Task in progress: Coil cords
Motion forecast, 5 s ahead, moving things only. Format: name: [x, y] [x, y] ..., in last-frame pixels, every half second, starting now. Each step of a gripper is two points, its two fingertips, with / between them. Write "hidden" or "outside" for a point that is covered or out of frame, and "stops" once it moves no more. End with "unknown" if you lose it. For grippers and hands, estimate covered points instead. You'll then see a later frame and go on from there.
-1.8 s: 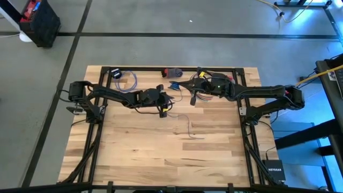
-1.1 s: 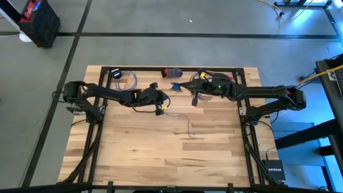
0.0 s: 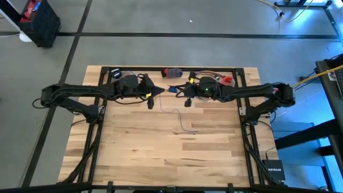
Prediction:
spool of blue wire: [173, 90] [170, 88] [169, 84] [168, 79] [167, 73] [171, 70] [183, 87] [178, 88] [170, 84] [164, 80] [163, 77]
robot's left gripper: [164, 90]/[164, 90] [175, 95]/[175, 95] [176, 96]/[176, 97] [176, 96]/[176, 97] [176, 98]/[176, 98] [175, 99]/[175, 99] [163, 89]/[163, 89] [162, 88]/[162, 88] [174, 95]/[174, 95] stops
robot's right gripper: [176, 86]/[176, 86] [173, 85]/[173, 84] [172, 81]/[172, 81] [173, 75]/[173, 74] [173, 67]/[173, 67] [177, 64]/[177, 64] [186, 84]/[186, 84] [180, 85]/[180, 85] [170, 83]/[170, 82] [167, 75]/[167, 74] [167, 74]/[167, 74]

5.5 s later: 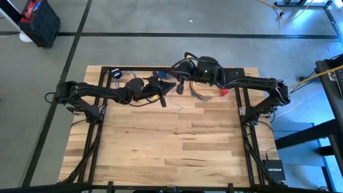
spool of blue wire: [162, 75] [168, 71] [175, 71] [178, 84] [167, 83] [162, 77] [159, 71] [159, 67] [160, 65] [160, 61] [161, 61]
robot's left gripper: [176, 84]/[176, 84] [174, 84]/[174, 84] [173, 87]/[173, 87] [160, 80]/[160, 80] [164, 85]/[164, 85] [171, 83]/[171, 83] stops
robot's right gripper: [166, 71]/[166, 70] [170, 69]/[170, 68] [179, 66]/[180, 66] [182, 83]/[182, 83] [170, 79]/[170, 78] [165, 73]/[165, 73] [163, 66]/[163, 66] [164, 62]/[164, 62] [165, 62]/[165, 61] [166, 57]/[166, 57] [167, 52]/[168, 52]

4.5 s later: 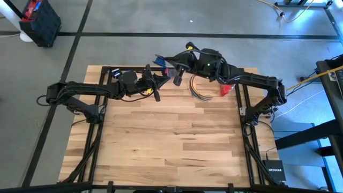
spool of blue wire: [160, 61] [161, 61] [164, 71] [168, 86] [165, 88] [160, 86] [157, 86] stops
robot's left gripper: [172, 83]/[172, 83] [172, 83]/[172, 83] [170, 81]/[170, 81] [154, 82]/[154, 82] [156, 86]/[156, 86] [163, 89]/[163, 89] [163, 86]/[164, 87] [163, 89]/[164, 94] [159, 88]/[160, 94] [159, 92]/[159, 97] [156, 86]/[157, 92]
robot's right gripper: [166, 57]/[166, 57] [167, 52]/[168, 52] [167, 74]/[167, 74] [175, 85]/[175, 84] [169, 85]/[169, 85] [166, 82]/[166, 82] [163, 83]/[163, 83] stops

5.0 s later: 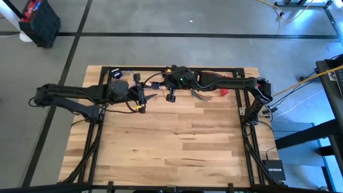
spool of blue wire: [155, 85] [155, 85] [155, 85] [155, 85] [155, 86] [155, 87] [155, 87] [155, 87] [155, 88] [156, 88] [162, 90]
robot's left gripper: [156, 86]/[157, 92] [152, 86]/[153, 92] [151, 84]/[152, 89] [153, 87]/[153, 91] [152, 89]/[152, 90] [152, 89]/[152, 89] [152, 89]/[152, 89] [152, 89]/[152, 90] [152, 90]/[152, 90] [152, 90]/[152, 90] [158, 93]/[158, 94]
robot's right gripper: [161, 83]/[161, 83] [161, 83]/[161, 83] [161, 84]/[161, 84] [161, 84]/[161, 84] [160, 84]/[160, 82] [176, 83]/[177, 78] [172, 98]/[172, 92] [174, 101]/[174, 95] [172, 100]/[172, 95] [177, 97]/[177, 97] [174, 97]/[174, 97]

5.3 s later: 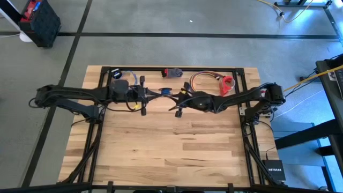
spool of blue wire: [166, 92] [170, 93] [169, 94] [168, 96] [167, 102] [166, 113] [165, 122] stops
robot's left gripper: [161, 94]/[161, 94] [166, 95]/[166, 95] [166, 95]/[166, 95] [165, 97]/[165, 97] [167, 102]/[167, 102] [166, 120]/[166, 120] [165, 130]/[164, 131] [163, 131]/[161, 136] [167, 117]/[167, 120] [167, 121]/[167, 122] [167, 122]/[167, 122]
robot's right gripper: [168, 96]/[168, 95] [165, 98]/[165, 97] [165, 97]/[166, 93] [180, 93]/[182, 88] [192, 100]/[194, 96] [191, 105]/[193, 101] [191, 106]/[193, 101] [191, 106]/[193, 101] [191, 106]/[193, 102] [190, 107]/[193, 102] [189, 112]/[190, 107]

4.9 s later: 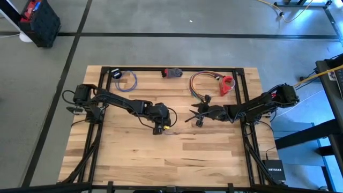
robot's left gripper: [167, 122]/[167, 122] [166, 121]/[166, 121] [168, 118]/[168, 118] [168, 118]/[169, 118] [169, 119]/[169, 119] [168, 119]/[168, 120] [169, 119]/[169, 119] [168, 118]/[168, 118] [166, 118]/[166, 118] [163, 117]/[163, 117] [161, 117]/[161, 117]
robot's right gripper: [189, 110]/[191, 105] [184, 130]/[184, 125] [179, 136]/[178, 132] [178, 138]/[177, 133] [175, 134]/[175, 131] [179, 133]/[179, 133] [181, 133]/[181, 133] [181, 133]/[181, 133] [181, 133]/[181, 133] [188, 133]/[188, 133] [201, 131]/[201, 131]

